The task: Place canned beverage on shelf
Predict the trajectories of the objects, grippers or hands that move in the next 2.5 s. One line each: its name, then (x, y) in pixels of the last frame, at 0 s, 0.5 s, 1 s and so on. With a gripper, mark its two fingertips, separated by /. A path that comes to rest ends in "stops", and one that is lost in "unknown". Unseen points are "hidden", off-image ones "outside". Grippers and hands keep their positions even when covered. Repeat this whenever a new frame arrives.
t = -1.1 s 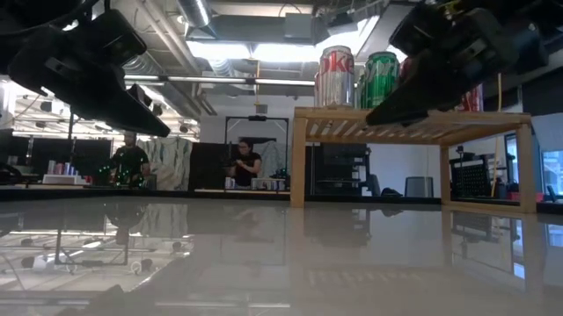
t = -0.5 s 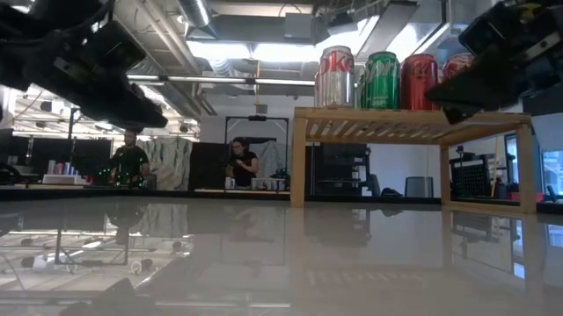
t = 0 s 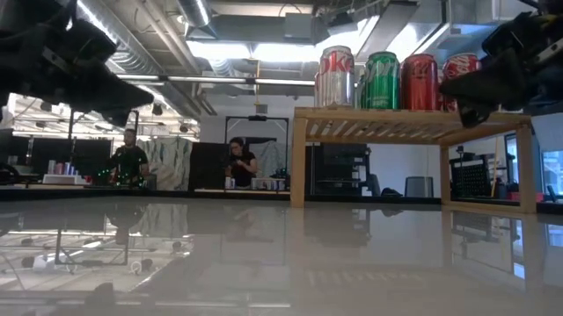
robot's left gripper: (153, 99)/(153, 99) (141, 76)/(141, 76) stops
robot's right gripper: (442, 88)/(440, 90) (452, 88)/(450, 90) (457, 87)/(455, 89) stops

